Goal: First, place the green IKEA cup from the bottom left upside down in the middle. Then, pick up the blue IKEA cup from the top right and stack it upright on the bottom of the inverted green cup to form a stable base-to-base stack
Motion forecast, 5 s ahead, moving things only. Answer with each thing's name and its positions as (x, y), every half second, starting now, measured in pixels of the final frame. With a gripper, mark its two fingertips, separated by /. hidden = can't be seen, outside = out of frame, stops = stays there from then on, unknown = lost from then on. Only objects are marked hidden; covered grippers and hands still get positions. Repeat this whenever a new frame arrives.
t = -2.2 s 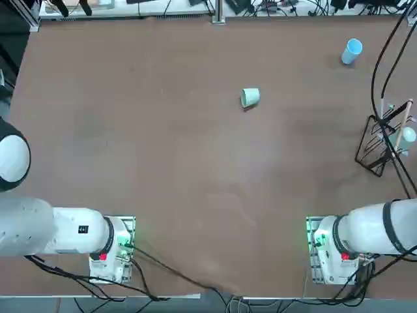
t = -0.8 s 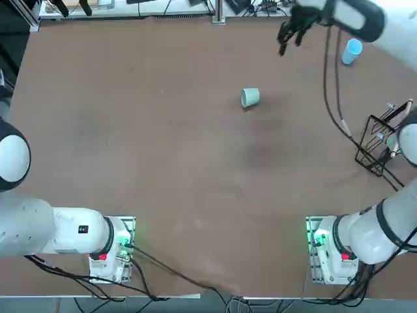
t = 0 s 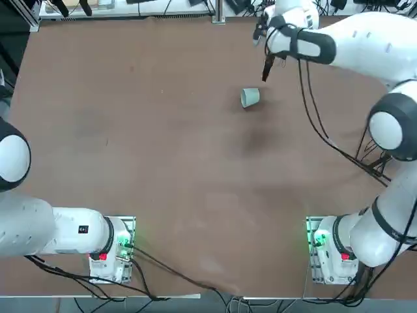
green cup: (250, 97) (250, 97) (250, 97) (250, 97) (250, 97) (250, 97) (250, 97) (251, 93) (257, 78) (283, 65) (304, 62)
right gripper: (264, 81)/(268, 67) (258, 98)/(257, 82) (257, 102)/(252, 86) (257, 103)/(251, 87) (256, 104)/(251, 88) (256, 106)/(251, 89) (255, 106)/(251, 90) (255, 101)/(251, 86) (263, 87)/(258, 71) (289, 74)/(287, 59) (309, 70)/(308, 57)

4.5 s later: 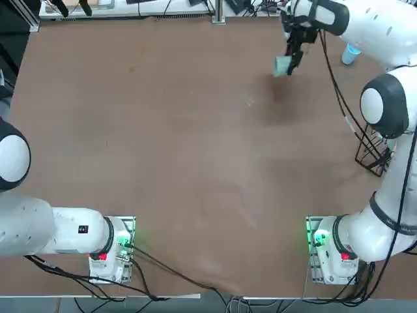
green cup: (283, 65) (304, 62) (310, 76) (314, 88) (314, 98) (315, 104) stops
right gripper: (289, 74)/(287, 59) (309, 70)/(308, 57) (311, 85)/(316, 71) (313, 96)/(321, 83) (312, 105)/(322, 92) (312, 111)/(322, 99) (311, 113)/(323, 101) (310, 112)/(325, 98) (311, 107)/(328, 92) (315, 93)/(330, 78) (319, 76)/(334, 61)

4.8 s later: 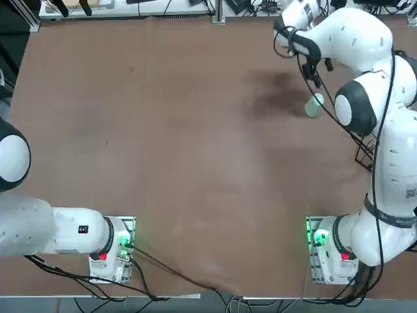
right gripper: (317, 87)/(331, 70) (322, 66)/(337, 52) (328, 46)/(343, 34) (329, 29)/(345, 20) (334, 24)/(351, 16) (341, 37)/(357, 28) (344, 52)/(358, 42) (344, 60)/(358, 50) (344, 58)/(357, 50) (343, 61)/(356, 52) (345, 57)/(356, 48)

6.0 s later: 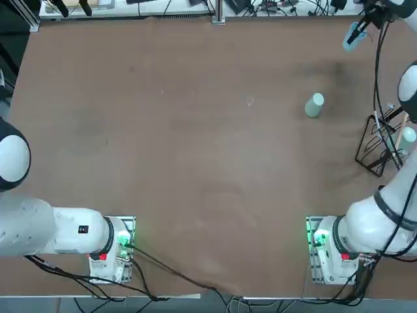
blue cup: (354, 37) (344, 50) (335, 63) (329, 74) (326, 83) (324, 90) stops
right gripper: (348, 43)/(358, 36) (337, 54)/(348, 48) (326, 65)/(338, 60) (320, 76)/(332, 71) (318, 85)/(330, 80) (317, 92)/(329, 88) (316, 93)/(329, 88) (316, 94)/(328, 89) (316, 95)/(328, 90) stops

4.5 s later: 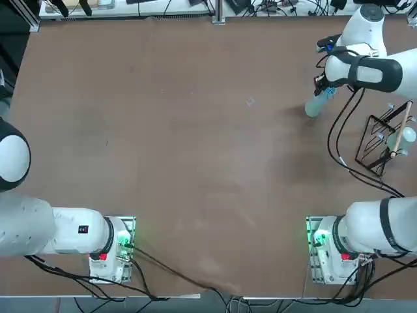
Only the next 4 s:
right gripper: (315, 95)/(328, 90) (313, 96)/(328, 91) (312, 96)/(330, 91) (313, 93)/(331, 87) (316, 83)/(334, 77) (318, 77)/(336, 71) (323, 60)/(342, 55) (328, 44)/(348, 39) outside

